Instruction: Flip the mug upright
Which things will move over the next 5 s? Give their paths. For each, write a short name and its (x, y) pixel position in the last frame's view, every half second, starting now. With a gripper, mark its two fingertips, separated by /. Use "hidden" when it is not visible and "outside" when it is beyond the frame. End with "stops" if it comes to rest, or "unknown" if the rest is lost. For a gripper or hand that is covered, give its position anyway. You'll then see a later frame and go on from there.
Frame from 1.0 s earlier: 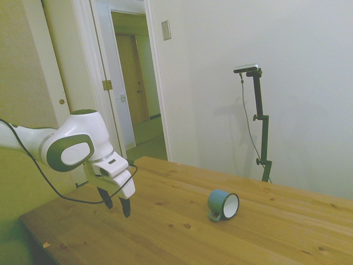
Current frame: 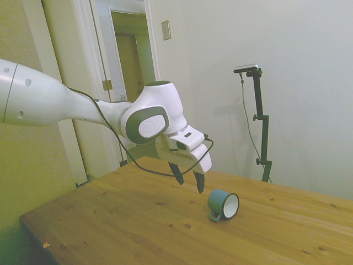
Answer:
teal mug with white interior: (223, 205) (223, 205) (223, 205) (223, 205) (223, 205) (223, 205) (223, 205) (223, 205) (220, 204) (216, 203) (214, 201)
gripper: (200, 191)/(183, 183) (229, 192)/(209, 182) (251, 199)/(230, 187) (244, 202)/(225, 188) (231, 204)/(214, 189) (227, 204)/(210, 188) (227, 200)/(211, 184) (222, 201)/(207, 184) (215, 200)/(201, 183) (212, 200)/(200, 185) (208, 196)/(202, 189)

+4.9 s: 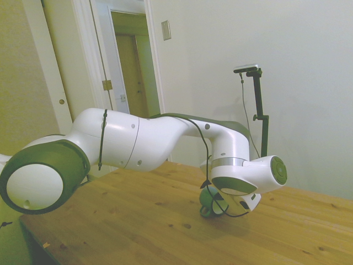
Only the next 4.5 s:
teal mug with white interior: (213, 202) (215, 197) (216, 193) (215, 195) (206, 205) (206, 210) (208, 212) stops
gripper: (209, 197)/(201, 188) (206, 193)/(205, 192) (208, 183)/(208, 183) (204, 186)/(204, 186) (195, 201)/(195, 201) (195, 206)/(195, 206) (197, 207)/(197, 207) (199, 204)/(199, 204) (200, 186)/(188, 184) (167, 198)/(148, 192)

